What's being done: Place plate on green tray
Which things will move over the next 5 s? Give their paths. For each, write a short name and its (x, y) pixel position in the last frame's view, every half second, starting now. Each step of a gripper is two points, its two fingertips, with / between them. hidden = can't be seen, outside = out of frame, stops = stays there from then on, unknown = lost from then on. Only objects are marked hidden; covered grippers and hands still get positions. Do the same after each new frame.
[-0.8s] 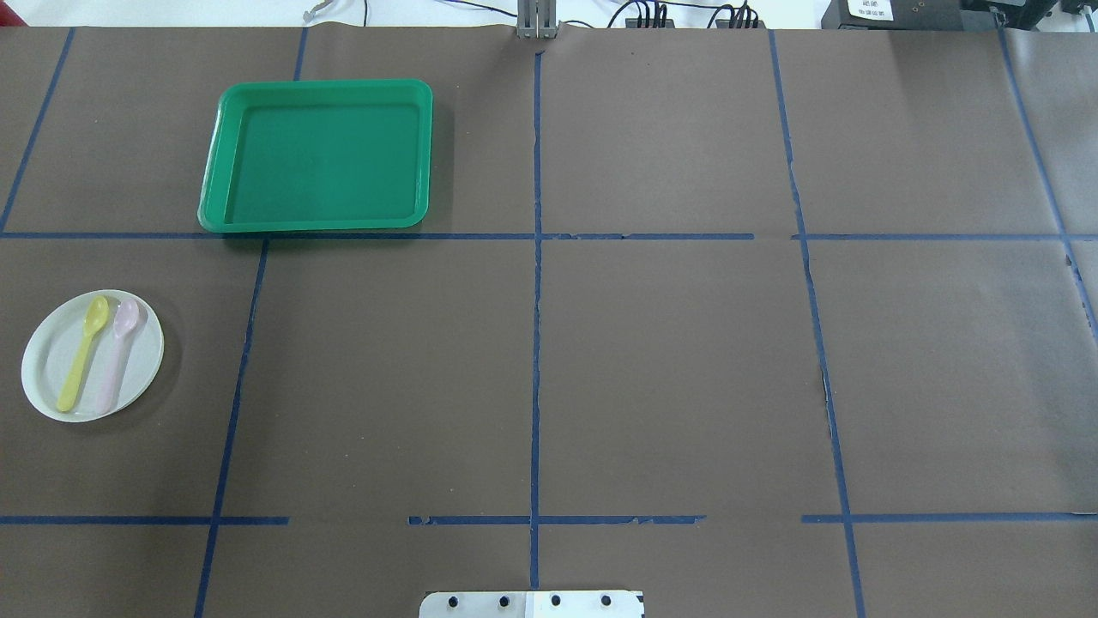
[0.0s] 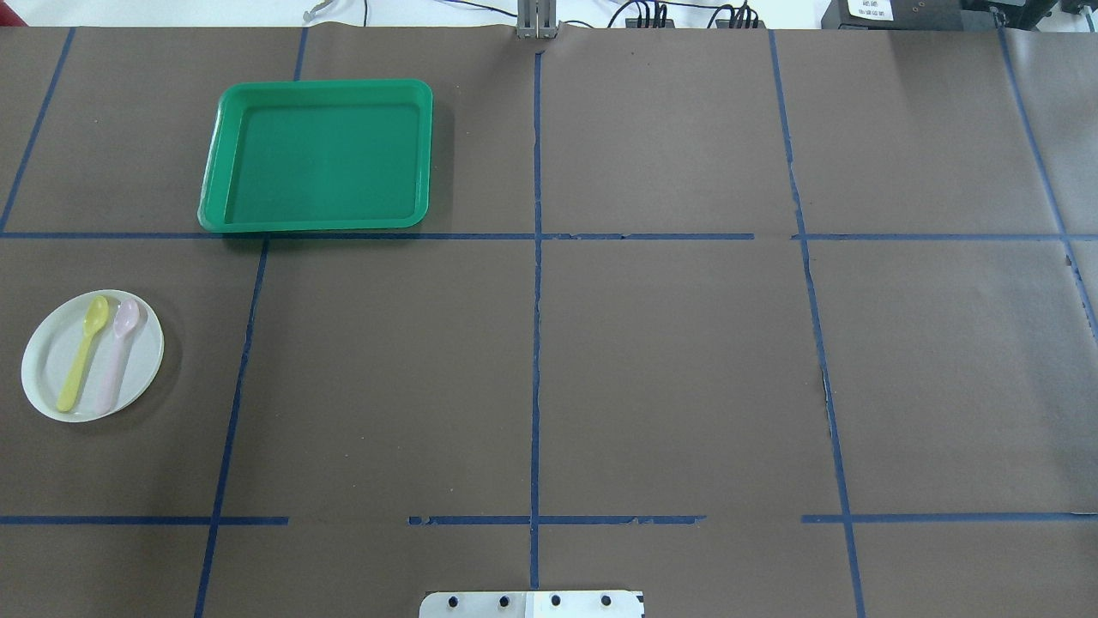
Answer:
white plate: (93, 355) (93, 355) (93, 355) (93, 355) (93, 355) (103, 339) (116, 319) (130, 298) (218, 180) (292, 156) (323, 157)
yellow plastic spoon: (84, 350) (84, 350) (84, 350) (84, 350) (84, 350) (94, 335) (107, 315) (120, 294) (206, 178) (281, 153) (312, 153)
pink plastic spoon: (118, 350) (118, 350) (118, 350) (118, 350) (118, 350) (129, 335) (143, 316) (157, 296) (244, 179) (315, 153) (344, 153)
black robot gripper: outside outside (27, 324)/(5, 326) (49, 338)/(22, 338) (51, 347)/(29, 347) (56, 332)/(39, 333) (61, 312)/(50, 314) (67, 291)/(61, 294) (154, 176)/(149, 178) (232, 151)/(227, 153) (266, 153)/(261, 154)

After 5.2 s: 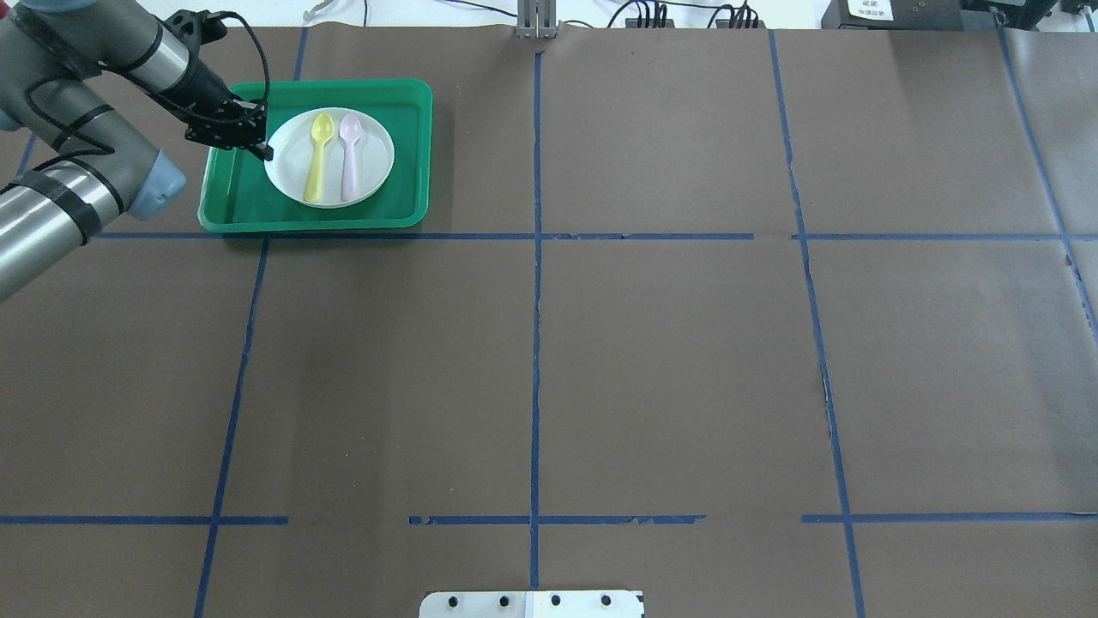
black robot gripper: (273, 154)/(268, 156) (267, 147)/(246, 153) (219, 139)/(176, 149) (83, 145)/(51, 143) outside outside outside outside outside outside outside

